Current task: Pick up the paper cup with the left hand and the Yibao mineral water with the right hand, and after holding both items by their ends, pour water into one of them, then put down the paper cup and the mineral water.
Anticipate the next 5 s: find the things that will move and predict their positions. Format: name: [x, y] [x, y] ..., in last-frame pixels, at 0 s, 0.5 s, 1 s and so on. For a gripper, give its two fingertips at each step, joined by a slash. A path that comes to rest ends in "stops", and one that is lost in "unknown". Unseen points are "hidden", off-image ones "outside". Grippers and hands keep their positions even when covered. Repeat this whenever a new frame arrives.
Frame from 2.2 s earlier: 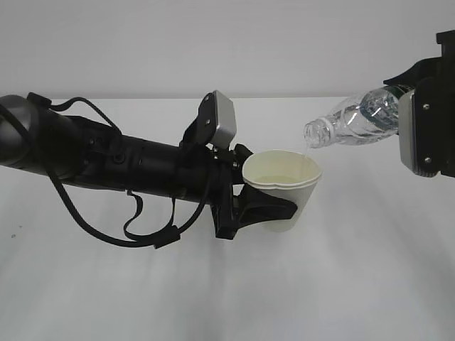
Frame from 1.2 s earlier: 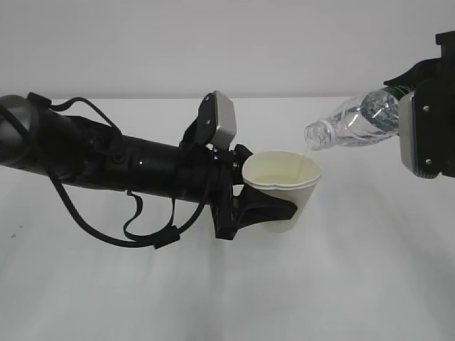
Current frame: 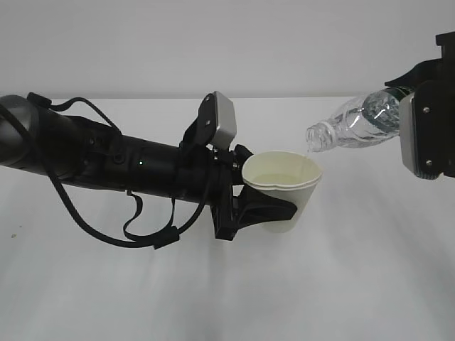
clear water bottle with green label: [373, 119] [372, 116] [372, 113] [372, 110] [369, 107] [367, 103] [366, 99] [367, 93] [368, 83] [370, 73] [372, 66]
robot's right gripper: [394, 125]/[390, 88] [394, 118]/[391, 81] [394, 118]/[391, 80] [394, 118]/[391, 80] [392, 118]/[391, 80] [388, 117]/[389, 79] [386, 117]/[391, 79] [385, 117]/[393, 79] [382, 116]/[394, 80] [373, 113]/[391, 79] [372, 105]/[393, 75]

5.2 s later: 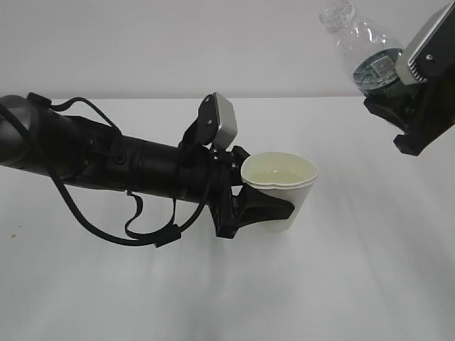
white paper cup: [279, 190] [279, 190] [279, 190] [278, 190] [275, 190] [264, 178] [238, 157] [201, 139] [168, 132] [149, 135] [139, 141]
clear water bottle with green label: [374, 65] [375, 66] [379, 64] [383, 65] stops
robot's left gripper: [282, 183]/[290, 207] [282, 184]/[290, 208] [281, 184]/[290, 208] [280, 184]/[289, 208] [278, 185]/[287, 208] [273, 177]/[284, 199] [244, 154]/[256, 170] [203, 134]/[216, 147] [170, 129]/[182, 141] [146, 129]/[159, 143] [142, 139]/[155, 151]
robot's right gripper: [372, 105]/[393, 75] [369, 105]/[393, 77] [371, 97]/[397, 74] [367, 105]/[394, 86] stops

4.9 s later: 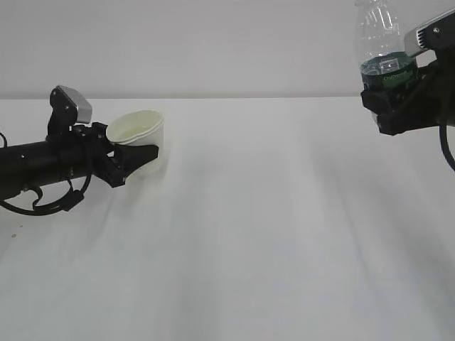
white paper cup: [139, 140] [137, 145] [133, 150] [130, 154] [129, 156] stops
robot's left gripper: [141, 136]/[154, 148] [139, 139]/[152, 151] [130, 135]/[145, 146] [128, 149]/[143, 159] [129, 153]/[143, 163] [128, 153]/[144, 164] [125, 152]/[147, 167] [126, 152]/[148, 167] [125, 152]/[147, 166] [129, 155]/[152, 171] [123, 156]/[146, 173]

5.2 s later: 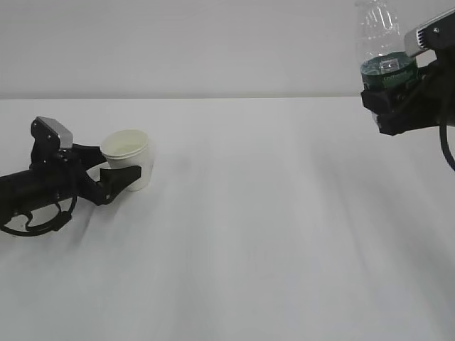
clear water bottle with green label: [385, 64] [385, 64] [387, 63] [387, 63] [385, 59] [383, 53] [382, 48] [413, 46] [424, 61] [422, 80] [434, 85]
robot's left gripper: [114, 153]/[137, 169] [110, 157]/[132, 174] [105, 164]/[127, 182] [71, 166]/[95, 180] [59, 165]/[83, 177] [57, 159]/[80, 170] [51, 143]/[75, 155] stops
robot's right gripper: [368, 99]/[396, 83] [368, 99]/[396, 83] [368, 99]/[397, 83] [368, 98]/[397, 83] [367, 96]/[395, 81] [361, 89]/[390, 73] [359, 83]/[388, 70] [385, 77]/[415, 68] [396, 88]/[426, 82] [393, 105]/[422, 103] [404, 109]/[434, 109]

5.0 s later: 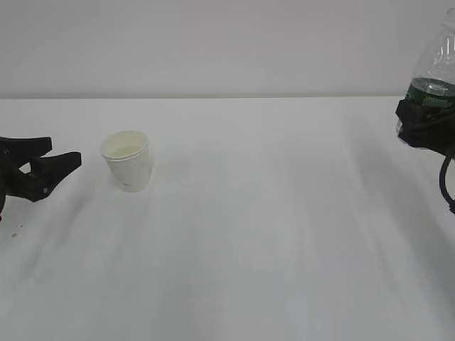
clear water bottle with green label: [434, 85] [428, 95] [422, 105] [418, 111] [410, 125] [404, 126] [397, 122] [393, 122] [390, 122] stops
robot's right gripper: [404, 109]/[434, 109] [397, 123]/[427, 122] [393, 129]/[422, 128] [393, 129]/[422, 127] [386, 147]/[413, 145] [380, 148]/[407, 145] [375, 139]/[401, 137] [372, 137]/[397, 135] [368, 141]/[393, 139] stops

